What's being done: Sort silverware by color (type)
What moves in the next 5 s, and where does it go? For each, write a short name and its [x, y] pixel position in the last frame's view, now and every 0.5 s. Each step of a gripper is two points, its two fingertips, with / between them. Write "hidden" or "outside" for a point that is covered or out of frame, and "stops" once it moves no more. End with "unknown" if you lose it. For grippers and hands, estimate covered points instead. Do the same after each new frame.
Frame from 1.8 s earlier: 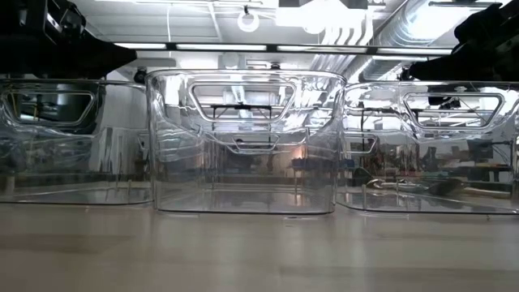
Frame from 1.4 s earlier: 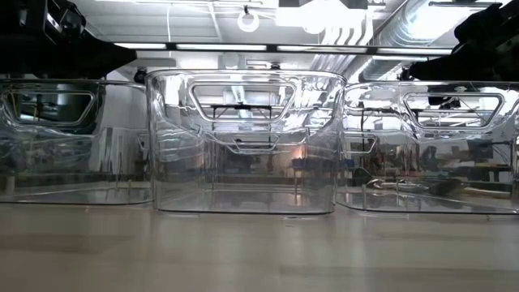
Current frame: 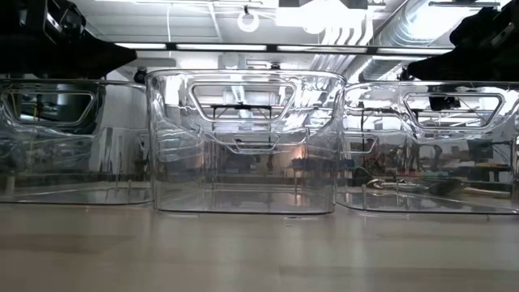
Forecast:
wooden-handled fork: [412, 187] [412, 187] [412, 187] [412, 187] [412, 187] [412, 187] [412, 187] [413, 188] [413, 187] [411, 185] [383, 146]
robot's left gripper: [136, 55]/[136, 55] [138, 51]/[137, 51] [135, 33]/[135, 33] stops
robot's right gripper: [408, 72]/[408, 72] [403, 32]/[403, 33] [388, 70]/[398, 78] [377, 127]/[391, 132] [387, 168]/[402, 170] [395, 180]/[406, 180] [395, 180]/[402, 180] [400, 186]/[406, 185] [403, 189]/[407, 188] [400, 182]/[403, 182] [387, 151]/[389, 151]

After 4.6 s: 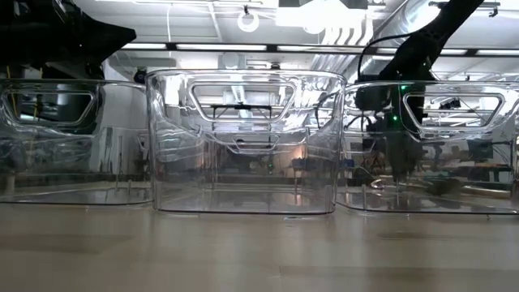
wooden-handled fork: [410, 185] [376, 136] [342, 87] [310, 56] [275, 44] [265, 39] [253, 35] [242, 39] [237, 43] [206, 42] [179, 41]
robot's left gripper: [135, 34]/[135, 34] [136, 34]/[135, 34] [137, 43]/[137, 42] [145, 41]/[144, 34] [182, 42]/[180, 29] [233, 34]/[232, 21] [251, 32]/[249, 19] [250, 33]/[249, 19] [250, 30]/[250, 28] [219, 34]/[219, 32] [187, 38]/[187, 35]
robot's right gripper: [399, 180]/[401, 179] [380, 138]/[383, 138] [326, 69]/[327, 71] [302, 41]/[303, 44] [264, 22]/[265, 25] outside/[262, 3] outside/[254, 2] [234, 2]/[234, 5] [233, 2]/[234, 7] [252, 8]/[256, 19] [289, 4]/[293, 17]

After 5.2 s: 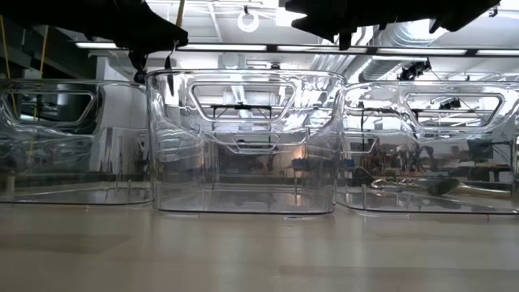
wooden-handled fork: [174, 41] [173, 44] [166, 46] [130, 55] [101, 110] [88, 148] [86, 176] [85, 187] stops
robot's left gripper: [187, 40]/[187, 38] [186, 44]/[186, 42] [185, 48]/[185, 46] [143, 65]/[143, 62] [124, 120]/[126, 117] [120, 157]/[122, 156] [122, 174]/[127, 172] [137, 143]/[143, 136] outside outside outside

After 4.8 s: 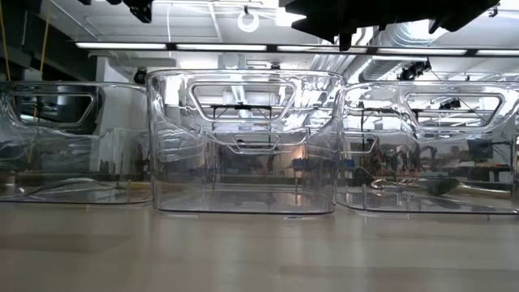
wooden-handled spoon: hidden hidden hidden hidden hidden [2, 177] hidden hidden hidden hidden [200, 24]
robot's right gripper: [287, 11]/[291, 24] [287, 13]/[291, 26] [287, 15]/[291, 27] [287, 20]/[292, 32] [287, 24]/[292, 35] stops

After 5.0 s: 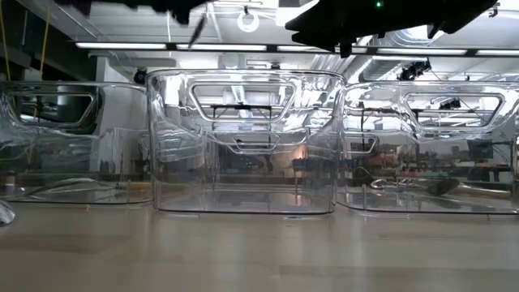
wooden-handled spoon: [200, 24] [194, 28] [191, 32] [185, 39] [146, 84] [112, 128] [101, 148] [100, 173] [101, 186] stops
robot's left gripper: outside outside [204, 5]/[204, 3] [204, 25]/[203, 23] [156, 92]/[156, 91] [124, 139]/[124, 138] [123, 161]/[123, 160] [121, 165]/[122, 163] [172, 79]/[172, 69] [222, 8]/[221, 0] [215, 29]/[211, 20]
robot's right gripper: [287, 27]/[292, 37] [286, 6]/[287, 19] [286, 10]/[287, 22] [286, 12]/[287, 24] [286, 17]/[287, 29] stops

